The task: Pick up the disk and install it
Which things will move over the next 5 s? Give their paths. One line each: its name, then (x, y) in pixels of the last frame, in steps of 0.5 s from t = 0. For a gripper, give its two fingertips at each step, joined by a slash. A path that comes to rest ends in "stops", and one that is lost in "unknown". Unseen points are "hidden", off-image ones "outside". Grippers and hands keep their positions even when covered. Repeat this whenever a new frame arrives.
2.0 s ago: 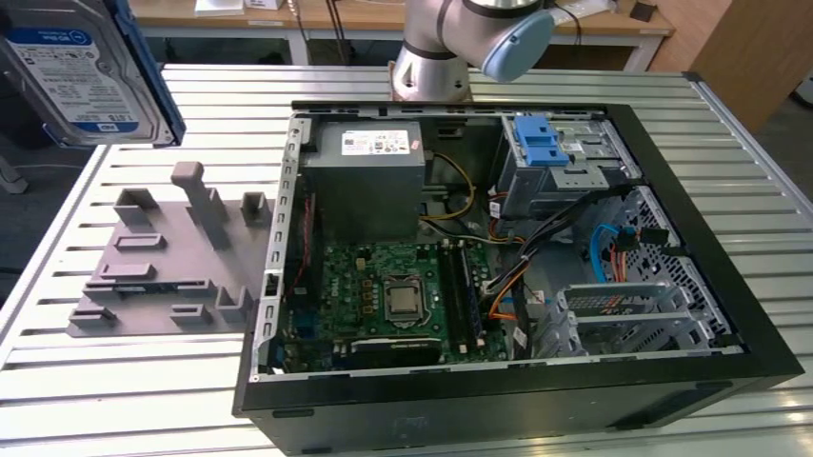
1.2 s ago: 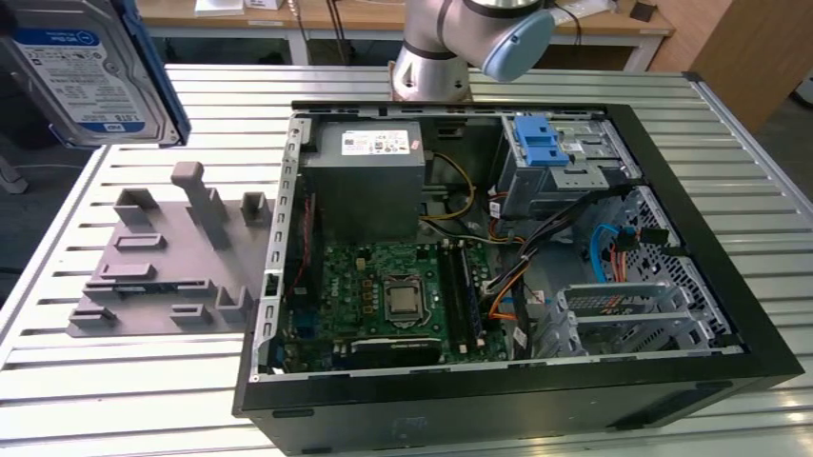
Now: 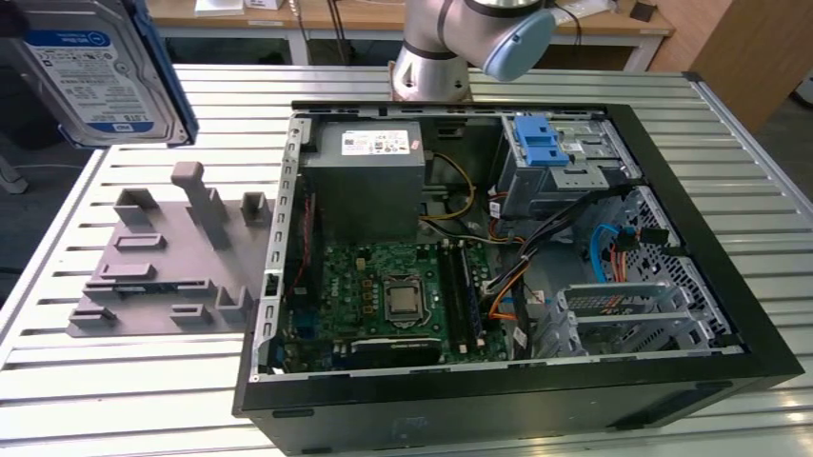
hard disk in blue caddy: (91, 70) (95, 70) (101, 70) (111, 70) (127, 70) (147, 71) (164, 72) (178, 74) (184, 78) (188, 83) (196, 86)
gripper: (36, 17)/(21, 37) (40, 18)/(26, 38) (45, 18)/(31, 38) (59, 18)/(46, 38) (78, 19)/(66, 39) (100, 20)/(89, 40) (120, 21)/(110, 41) (130, 24)/(121, 44) (136, 28)/(127, 49) (141, 32)/(131, 53) (148, 35)/(139, 57)

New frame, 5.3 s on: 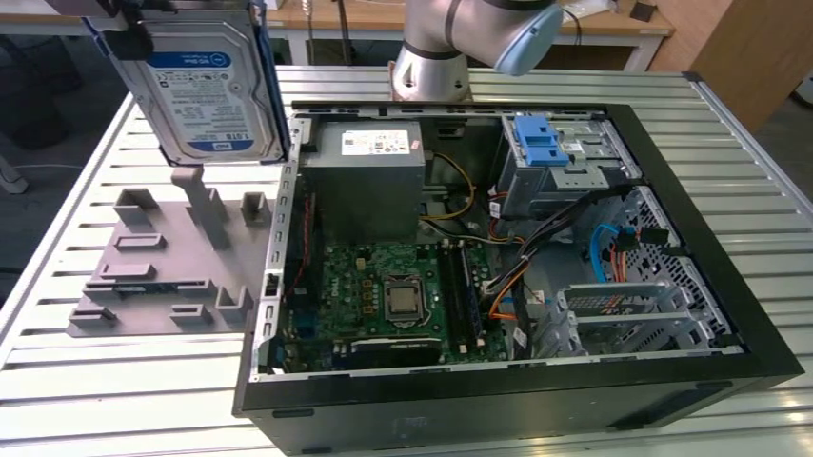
hard disk in blue caddy: (201, 88) (213, 90) (228, 92) (244, 94) (257, 95) (270, 96) (283, 96) (294, 98) (302, 102) (308, 106) (319, 107)
gripper: (153, 37)/(145, 59) (167, 40)/(159, 62) (184, 42)/(177, 64) (199, 44)/(192, 65) (213, 45)/(208, 66) (230, 46)/(225, 68) (242, 47)/(237, 69) (251, 49)/(247, 70) (261, 53)/(257, 74) (265, 57)/(261, 77) (278, 59)/(275, 80)

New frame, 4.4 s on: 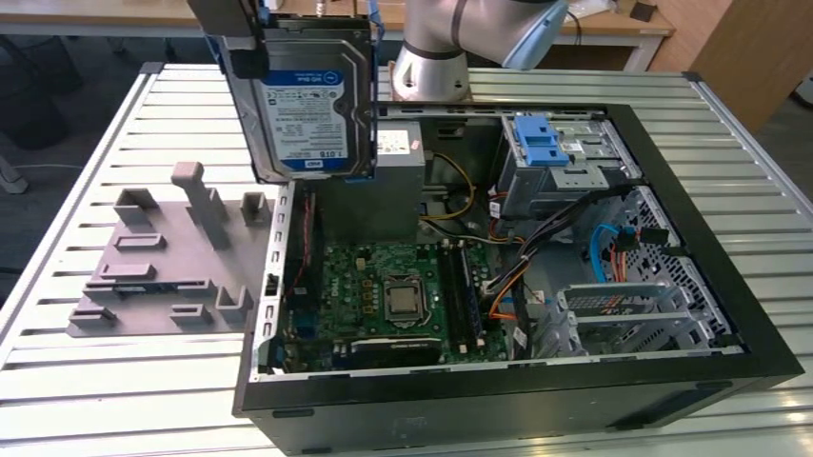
hard disk in blue caddy: (306, 105) (317, 107) (329, 108) (343, 109) (360, 109) (372, 111) (376, 115) (388, 118) (402, 121) (418, 121) (431, 121)
gripper: (264, 56)/(260, 77) (275, 59)/(271, 80) (291, 60)/(288, 81) (305, 60)/(303, 81) (323, 61)/(322, 81) (333, 62)/(332, 83) (338, 66)/(338, 87) (348, 70)/(348, 92) (366, 71)/(367, 93) (383, 72)/(385, 93) (397, 72)/(400, 93)

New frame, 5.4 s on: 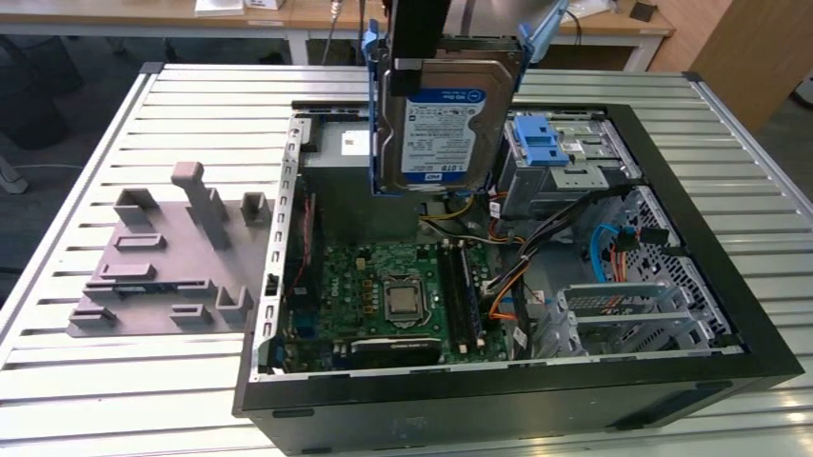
hard disk in blue caddy: (441, 121) (446, 122) (451, 125) (453, 128) (453, 128) (457, 128) (459, 128) (461, 129) (463, 130) stops
gripper: (405, 73)/(407, 94) (412, 74)/(415, 95) (415, 79)/(418, 100) (416, 81)/(419, 103) (418, 81)/(422, 103) (420, 81)/(424, 103) (423, 82)/(427, 103) (426, 82)/(430, 104) stops

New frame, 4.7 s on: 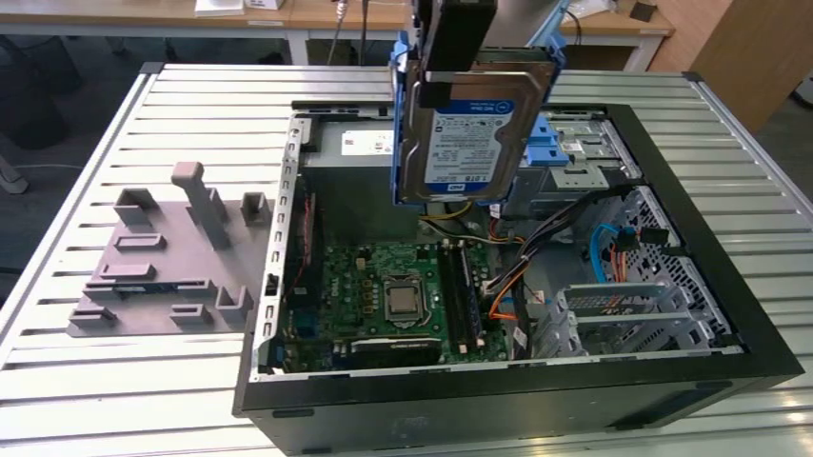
hard disk in blue caddy: (466, 131) (468, 133) (470, 136) (473, 144) (478, 147) (484, 147) (485, 152) (488, 159) (498, 167) (507, 175) (515, 186)
gripper: (430, 83)/(434, 105) (432, 84)/(436, 105) (434, 89)/(438, 112) (436, 97)/(440, 121) (442, 99)/(447, 122) (447, 99)/(452, 122) (448, 101)/(453, 124) (450, 114)/(456, 139) (458, 121)/(465, 146) (475, 125)/(482, 151) (477, 139)/(485, 166)

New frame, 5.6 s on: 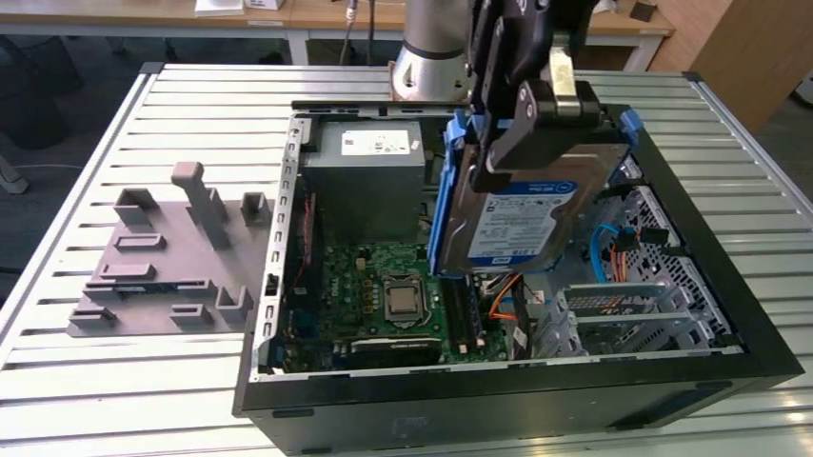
hard disk in blue caddy: (520, 207) (534, 212) (544, 214) (544, 214) (544, 215) (545, 217) (550, 225) (570, 231) (585, 234) (596, 240) (606, 249)
gripper: (482, 158)/(490, 187) (503, 162)/(512, 191) (507, 163)/(516, 192) (507, 163)/(516, 192) (507, 163)/(516, 193) (507, 165)/(517, 195) (513, 174)/(524, 205) (532, 179)/(544, 210) (553, 184)/(565, 215) (564, 192)/(578, 224) (576, 197)/(590, 229)

